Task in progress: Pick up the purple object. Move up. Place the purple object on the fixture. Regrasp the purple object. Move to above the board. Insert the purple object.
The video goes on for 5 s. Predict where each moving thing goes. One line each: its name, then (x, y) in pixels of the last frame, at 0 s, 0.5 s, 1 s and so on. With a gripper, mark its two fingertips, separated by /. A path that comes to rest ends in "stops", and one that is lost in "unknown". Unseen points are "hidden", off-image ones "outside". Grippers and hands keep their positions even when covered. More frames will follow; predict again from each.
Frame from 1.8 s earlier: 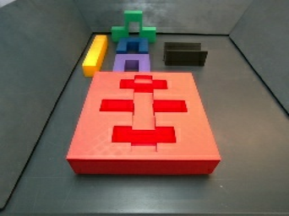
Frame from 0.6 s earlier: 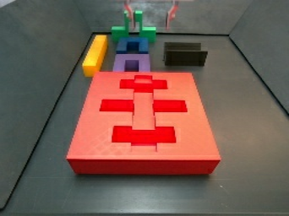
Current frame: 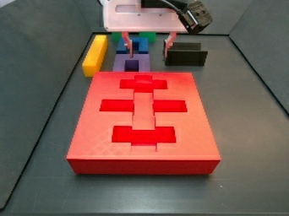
purple U-shaped block: (131, 66) (131, 66) (131, 66) (132, 66) (132, 66) (133, 66) (132, 66) (131, 64) (130, 50) (139, 40) (152, 36)
gripper: (164, 55)/(133, 55) (163, 64)/(132, 64) (167, 73)/(137, 72) (165, 76)/(135, 75) (155, 78)/(137, 77) (152, 77)/(139, 76) (152, 77)/(138, 77) (151, 76)/(138, 75) (152, 59)/(137, 58) (159, 49)/(145, 49) (174, 40)/(160, 41)

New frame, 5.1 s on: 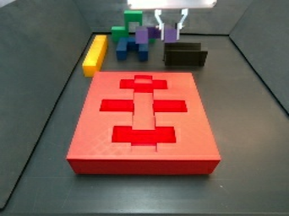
purple U-shaped block: (155, 35) (167, 27) (178, 22) (184, 29) (188, 36) (191, 41) (190, 41) (188, 43) (187, 46) stops
gripper: (177, 37)/(163, 38) (193, 23)/(178, 24) (201, 15)/(186, 17) (207, 23)/(193, 24) (211, 33)/(198, 33) (213, 33)/(199, 35) (213, 32)/(199, 34) (210, 37)/(197, 39) (218, 38)/(188, 41) (225, 31)/(193, 35) (243, 10)/(206, 15)

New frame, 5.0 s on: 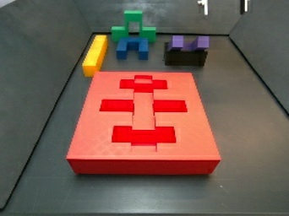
gripper: (243, 10)/(206, 15) (249, 12)/(211, 17) (252, 9)/(216, 15) (253, 5)/(219, 14) outside/(218, 10) (246, 1)/(211, 7) (232, 25)/(199, 23) (226, 35)/(197, 33) (219, 43)/(191, 41) (210, 44)/(198, 44) (212, 44)/(199, 43)

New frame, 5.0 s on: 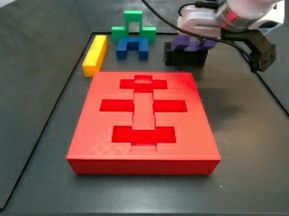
purple U-shaped block: (191, 46) (192, 46) (192, 46) hidden hidden hidden hidden hidden (140, 5) (153, 29) (157, 62)
gripper: (212, 44)/(199, 43) (213, 43)/(200, 42) (214, 42)/(201, 41) outside outside outside outside outside outside (197, 7)/(167, 10) (198, 47)/(171, 51)

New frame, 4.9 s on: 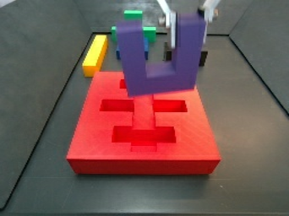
purple U-shaped block: (161, 56) (144, 86) (140, 106) (148, 108) (147, 108) (144, 111) (143, 113) (144, 113) (144, 114) (145, 117) (145, 130)
gripper: (199, 40)/(172, 44) (183, 79)/(157, 82) (178, 91)/(150, 95) (192, 94)/(163, 97) (185, 101)/(157, 102) (182, 102)/(156, 103) (181, 103)/(155, 105) (182, 104)/(155, 105) (182, 105)/(156, 106) (181, 109)/(156, 110) (179, 122)/(156, 123)

